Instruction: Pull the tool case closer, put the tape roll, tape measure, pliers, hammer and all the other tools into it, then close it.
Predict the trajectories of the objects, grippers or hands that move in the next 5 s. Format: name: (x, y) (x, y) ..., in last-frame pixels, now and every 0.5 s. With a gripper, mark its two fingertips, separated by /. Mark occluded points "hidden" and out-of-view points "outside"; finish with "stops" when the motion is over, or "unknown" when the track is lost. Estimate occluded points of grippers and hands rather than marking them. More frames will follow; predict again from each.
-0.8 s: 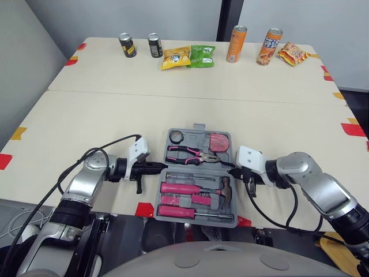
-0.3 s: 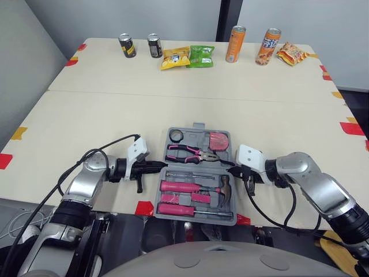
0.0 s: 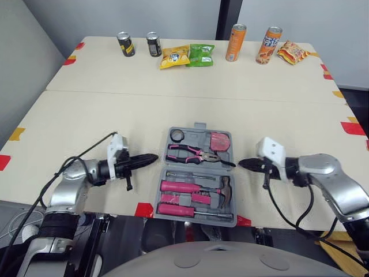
grey tool case: (197, 175) (197, 175) (197, 175) (196, 174) (195, 174) (193, 175) (192, 179) (190, 180) (190, 185) (195, 207) (194, 209)
black tape roll: (177, 136) (177, 136) (178, 136) (177, 135) (175, 135) (168, 138) (159, 143) (156, 145) (154, 153) hidden hidden
pink tape measure: (220, 142) (220, 142) (220, 142) (219, 142) (218, 141) (211, 139) (205, 139) (205, 141) (209, 148) hidden hidden
pink and black pliers: (191, 155) (192, 155) (192, 155) (192, 154) (190, 154) (185, 157) (180, 162) (179, 164) (179, 168) hidden hidden
pink-handled hammer: (197, 189) (198, 189) (198, 189) (197, 189) (196, 188) (194, 190) (194, 195) (193, 197) (192, 199) hidden hidden
pink-handled screwdriver: (193, 212) (193, 213) (192, 213) (192, 212) (191, 211) (191, 214) (193, 221) (193, 224) (193, 226) hidden hidden
thin tester screwdriver: (190, 176) (191, 176) (191, 176) (190, 176) (189, 175) (186, 178) (184, 184) (183, 186) (182, 188) hidden hidden
pink bit holder: (170, 199) (170, 199) (170, 199) (170, 199) (169, 198) (168, 204) (168, 214) (167, 217) (167, 219) hidden hidden
pink bit holder: (201, 198) (201, 198) (201, 198) (201, 197) (200, 196) (199, 198) (199, 204) (198, 206) (198, 208) hidden hidden
left gripper: (158, 156)/(158, 158) (148, 151)/(151, 166) (146, 154)/(151, 173) (163, 171)/(165, 180) (175, 182)/(175, 185) (179, 186)/(178, 189) (181, 200)/(180, 202) (180, 203)/(179, 206) (145, 186)/(144, 188) (127, 181)/(127, 183) (135, 164)/(138, 173)
right gripper: (238, 162)/(238, 164) (266, 158)/(261, 171) (276, 155)/(268, 172) (249, 155)/(246, 163) (225, 153)/(225, 155) (210, 146)/(212, 148) (206, 141)/(208, 144) (207, 142)/(209, 144) (211, 144)/(213, 146) (229, 170)/(227, 185) (233, 156)/(232, 183)

